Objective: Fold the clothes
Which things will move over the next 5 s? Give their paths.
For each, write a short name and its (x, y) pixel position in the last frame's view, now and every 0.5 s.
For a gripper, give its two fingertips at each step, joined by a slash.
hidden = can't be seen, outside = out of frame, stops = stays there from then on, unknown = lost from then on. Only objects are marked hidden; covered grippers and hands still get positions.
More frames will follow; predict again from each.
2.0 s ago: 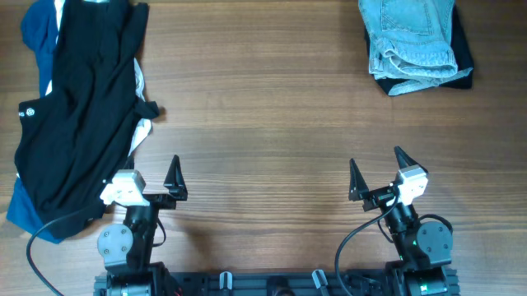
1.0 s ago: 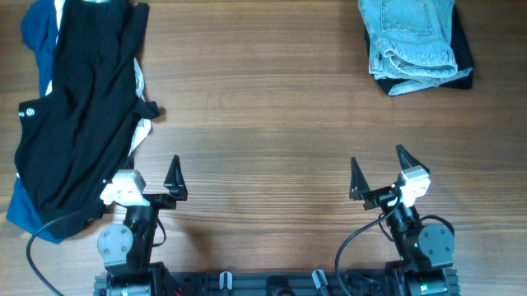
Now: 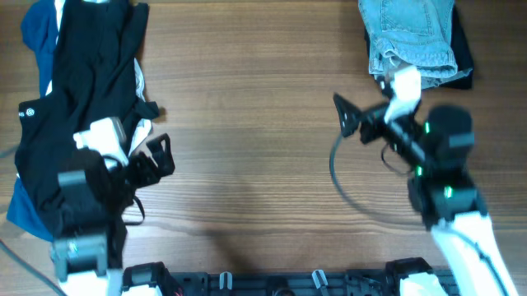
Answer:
black shirt: (82, 118) (82, 118) (82, 118) (82, 118) (85, 108) (179, 92) (225, 90) (255, 91) (284, 92) (287, 89) (290, 97)
robot's left gripper: (126, 150)/(167, 140) (135, 139)/(172, 124) (109, 130)/(145, 112) (106, 141)/(137, 128) (126, 139)/(126, 139) (257, 61)/(257, 61) outside (299, 15)/(337, 15) (162, 76)/(201, 60) (152, 82)/(193, 66) (160, 90)/(199, 76)
robot's right gripper: (337, 98)/(379, 79) (319, 76)/(355, 60) (311, 72)/(342, 62) (312, 78)/(341, 70) (313, 78)/(340, 70) (364, 71)/(387, 74) (353, 84)/(378, 86) (368, 79)/(392, 82) (258, 150)/(280, 129) (310, 146)/(313, 144) (349, 130)/(377, 133)

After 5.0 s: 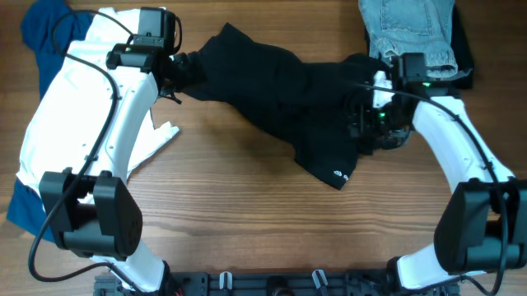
black shirt: (290, 97) (288, 97) (288, 97) (285, 100) (279, 107) (272, 107) (278, 114) (286, 118) stops
robot's left gripper: (160, 90)/(199, 76) (185, 54)/(216, 47) (197, 53)/(214, 50) (191, 77)/(192, 77) (164, 77)/(164, 77) (164, 78)/(164, 78) (156, 123)/(174, 118) (201, 162)/(222, 158) (197, 158)/(207, 156) (201, 146)/(201, 146) (193, 148)/(209, 144)
robot's right gripper: (349, 130)/(377, 133) (299, 143)/(326, 137) (301, 138)/(328, 133) (300, 135)/(328, 129) (294, 153)/(319, 145) (300, 174)/(300, 174) (369, 113)/(370, 113) stops

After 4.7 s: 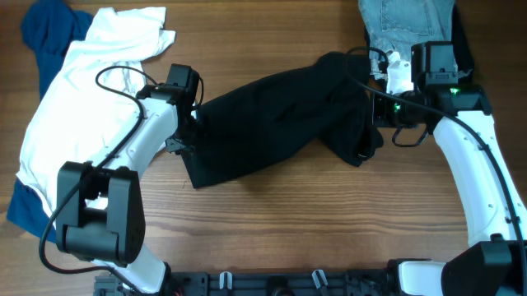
black shirt: (286, 118) (286, 118) (285, 115) (285, 112) (284, 110) (264, 77) (242, 38) (245, 49) (258, 106) (252, 128) (248, 126)
robot's left gripper: (195, 148)/(207, 145) (193, 150)/(212, 144) (194, 150)/(206, 146) (196, 166)/(216, 161) (204, 149)/(204, 149) (20, 37)/(20, 37) outside (116, 81)/(117, 80) (145, 161)/(145, 161) (162, 216)/(163, 216) (170, 210)/(170, 210)
robot's right gripper: (367, 112)/(367, 112) (367, 111)/(367, 111) (367, 111)/(367, 111) (367, 110)/(367, 110) (367, 107)/(367, 107) (453, 0)/(454, 0) outside (375, 42)/(376, 42) (375, 106)/(375, 106) (374, 131)/(374, 131) (333, 78)/(339, 77)

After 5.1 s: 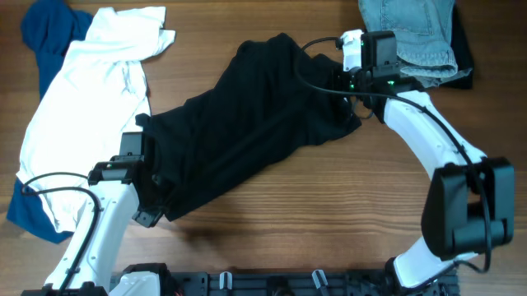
black shirt: (247, 126) (249, 126) (271, 131) (283, 135) (284, 135) (284, 135) (284, 134) (282, 140) (282, 140) (282, 141) (281, 124)
robot's left gripper: (167, 209)/(167, 209) (142, 197)/(167, 165) (136, 163)/(168, 135) (142, 114)/(177, 95) (157, 109)/(187, 105) (174, 114)/(174, 114) (168, 96)/(168, 96) (161, 101)/(162, 101) (161, 101)/(162, 101) (161, 101)/(162, 101) (149, 77)/(150, 77)
robot's right gripper: (332, 74)/(337, 73) (322, 79)/(350, 73) (361, 109)/(361, 110) (380, 100)/(418, 109) (351, 58)/(382, 54) (346, 40)/(362, 37) (334, 65)/(352, 63) (332, 96)/(333, 96) (333, 93)/(354, 92) (328, 93)/(328, 93) (344, 39)/(345, 39)

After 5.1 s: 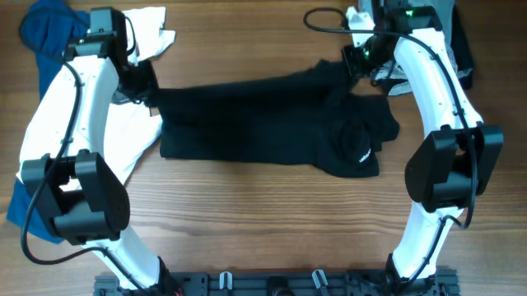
black shirt: (282, 123) (284, 133) (284, 133) (286, 133) (284, 134) (292, 136) (298, 136) (296, 136) (299, 136) (336, 129) (303, 136)
robot's left gripper: (147, 91)/(147, 91) (127, 125)/(164, 114) (154, 127)/(184, 116) (175, 141)/(206, 135) (185, 141)/(186, 141) (214, 125)/(216, 125) (254, 117)/(291, 122) (205, 117)/(244, 117) (200, 118)/(239, 119) (152, 119)/(191, 109) (144, 112)/(182, 101)
robot's right gripper: (347, 68)/(347, 68) (348, 127)/(369, 127) (334, 76)/(360, 71) (333, 72)/(360, 67) (339, 87)/(346, 87) (331, 105)/(340, 106) (345, 90)/(364, 93) (350, 128)/(376, 137) (368, 127)/(369, 128) (367, 94)/(368, 94) (252, 143)/(273, 131)

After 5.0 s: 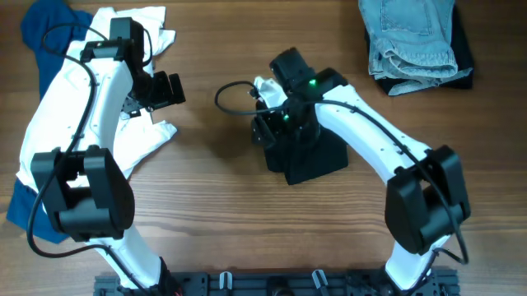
black shirt: (303, 136) (302, 136) (297, 137) (298, 137) (303, 131) (306, 111) (310, 107) (321, 97) (405, 22) (452, 14) (430, 23)
robot's left gripper: (144, 112)/(182, 101) (144, 110)/(181, 99) (143, 109)/(181, 99) (143, 109)/(181, 99) (142, 109)/(180, 98) (120, 113)/(158, 99) (103, 120)/(140, 103) stops
robot's right gripper: (252, 143)/(273, 131) (301, 107)/(321, 103) (267, 120)/(267, 120) (286, 117)/(321, 109) (322, 130)/(324, 130) (271, 111)/(297, 90) (282, 137)/(304, 118) (305, 115)/(306, 114) outside outside (343, 17)/(380, 8)

